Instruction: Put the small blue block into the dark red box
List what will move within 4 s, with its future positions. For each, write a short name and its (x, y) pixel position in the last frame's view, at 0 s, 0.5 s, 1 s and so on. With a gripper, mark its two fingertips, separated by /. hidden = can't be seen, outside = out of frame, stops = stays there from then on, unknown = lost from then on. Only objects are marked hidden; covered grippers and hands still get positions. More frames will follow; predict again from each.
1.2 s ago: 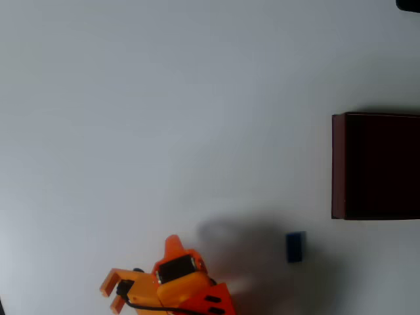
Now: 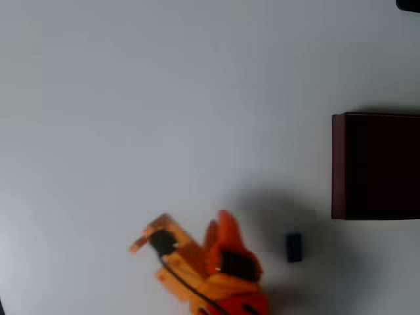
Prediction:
small blue block: (295, 247) (295, 247) hidden hidden hidden hidden hidden hidden (368, 163)
orange robot gripper: (224, 211)/(213, 222) (320, 248)/(280, 255) (325, 250)/(284, 253) (319, 250)/(283, 251) (302, 246)/(286, 247) (310, 242)/(295, 243) (347, 207)/(331, 209) (388, 174)/(357, 178) (306, 186)/(287, 191)

